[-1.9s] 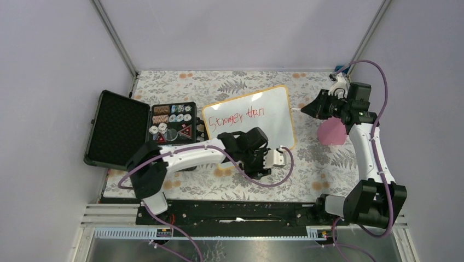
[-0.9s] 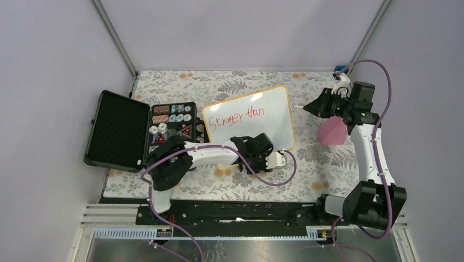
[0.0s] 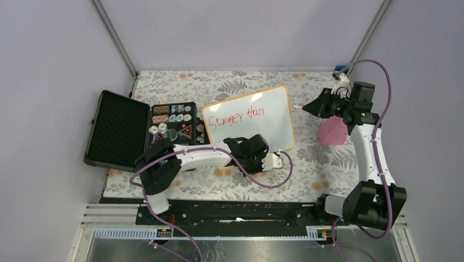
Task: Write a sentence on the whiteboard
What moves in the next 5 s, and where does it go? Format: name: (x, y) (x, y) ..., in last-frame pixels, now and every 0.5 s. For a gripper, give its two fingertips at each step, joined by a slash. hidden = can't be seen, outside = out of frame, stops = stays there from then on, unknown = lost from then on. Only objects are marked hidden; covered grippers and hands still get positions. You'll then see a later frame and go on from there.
white marker pen: (308, 109) (293, 119) (277, 129) (263, 138) (261, 139) (258, 139) (257, 140) (256, 140) (255, 140) (252, 142) (250, 143)
robot's left gripper: (254, 172)/(254, 173) (251, 154)/(251, 155) (239, 136)/(239, 137) (234, 143)/(234, 144) (236, 145)/(236, 146) (237, 146)/(237, 147) (238, 148)/(238, 149) (238, 148)/(238, 149) (239, 147)/(239, 148) (236, 149)/(236, 150) (232, 150)/(233, 151)
robot's right gripper: (304, 107)/(305, 107) (298, 109)/(298, 109) (273, 128)/(273, 128) (262, 137)/(262, 137) (260, 138)/(260, 138) (259, 138)/(259, 138) (257, 138)/(257, 138) stops

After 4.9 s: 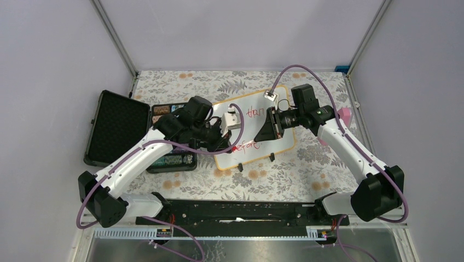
white marker pen: (249, 143) (250, 143) (251, 144) (251, 144) (251, 145) (251, 145) (250, 145) (250, 145) (252, 143) (252, 134) (251, 125)
red marker cap: (233, 149) (235, 150) (236, 151) (236, 151) (236, 151) (236, 152) (235, 154) (234, 154) (236, 149) (237, 140) (237, 129)
robot's left gripper: (232, 149)/(232, 150) (233, 151)/(233, 152) (234, 152)/(234, 153) (234, 151)/(234, 152) (234, 152)/(235, 153) (235, 152)/(235, 153) (235, 155)/(235, 156) (233, 154)/(234, 155) (236, 149)/(236, 150) (236, 148)/(236, 149) (230, 127)/(233, 134)
robot's right gripper: (254, 140)/(254, 139) (253, 141)/(253, 141) (252, 142)/(253, 142) (252, 142)/(252, 142) (252, 142)/(252, 142) (252, 143)/(252, 143) (251, 145)/(251, 145) (249, 145)/(250, 145) (248, 144)/(248, 144) (245, 144)/(246, 144) (247, 140)/(247, 140)

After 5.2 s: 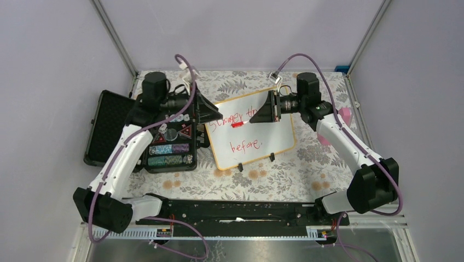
white marker pen: (250, 122) (249, 119) (247, 117) (246, 116) (246, 117) (245, 119) (247, 129) (257, 159) (262, 169) (265, 172) (268, 175)
red marker cap: (237, 124) (234, 122) (232, 120) (230, 119) (230, 120) (229, 123) (231, 132) (242, 157) hidden hidden hidden
robot's left gripper: (220, 110)/(224, 116) (224, 112)/(222, 114) (226, 116)/(225, 117) (228, 118)/(227, 119) (229, 119)/(229, 119) (228, 122)/(228, 122) (228, 124)/(228, 124) (237, 146)/(238, 147) (250, 175)/(250, 177) (256, 178)/(256, 180) (252, 176)/(255, 185)
robot's right gripper: (250, 121)/(250, 121) (247, 109)/(247, 109) (243, 114)/(243, 113) (242, 116)/(241, 116) (240, 118)/(240, 117) (238, 120)/(238, 120) (240, 121)/(239, 120) (284, 95)/(286, 95) (292, 98)/(295, 98) stops

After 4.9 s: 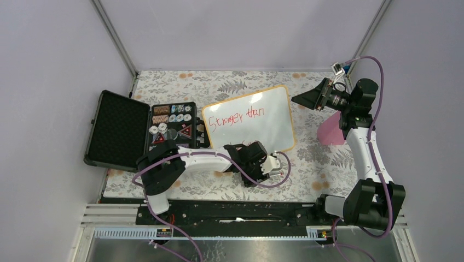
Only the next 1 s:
robot's left gripper: (253, 176)/(255, 185) (259, 160)/(264, 180) (194, 82)/(212, 91)

